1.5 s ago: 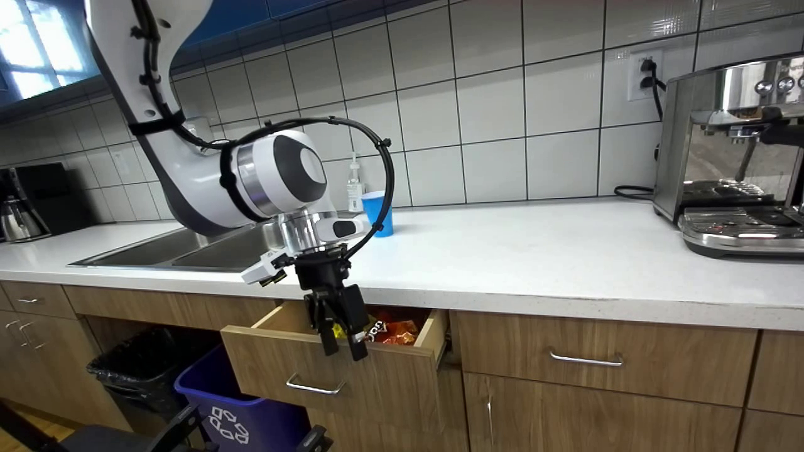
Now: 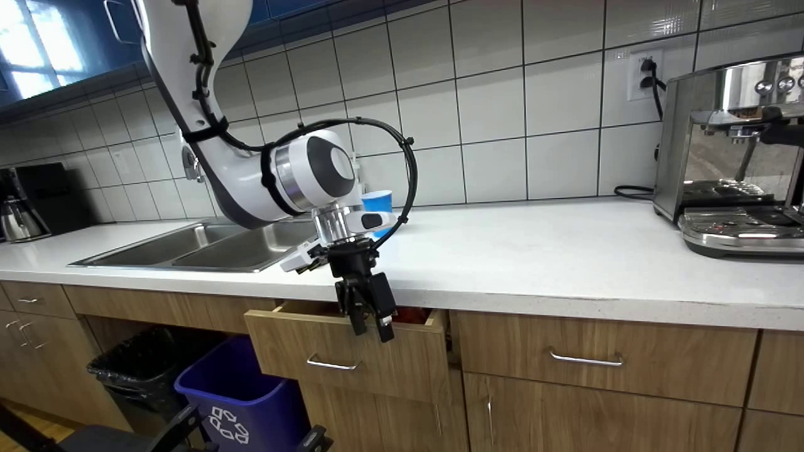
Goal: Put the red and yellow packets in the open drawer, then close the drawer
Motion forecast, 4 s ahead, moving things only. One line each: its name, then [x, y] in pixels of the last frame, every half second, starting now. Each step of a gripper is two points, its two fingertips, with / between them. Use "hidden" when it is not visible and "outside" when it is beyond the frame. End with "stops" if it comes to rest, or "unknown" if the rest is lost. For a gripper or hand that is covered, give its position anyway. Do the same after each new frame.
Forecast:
gripper: [387, 340]/[362, 337] [394, 337]/[369, 334] [395, 339]/[371, 337] [393, 336]/[369, 334] [396, 324]/[371, 323] [404, 296]/[379, 295] [409, 269]/[384, 268] [407, 257]/[383, 255] [407, 259]/[383, 257]

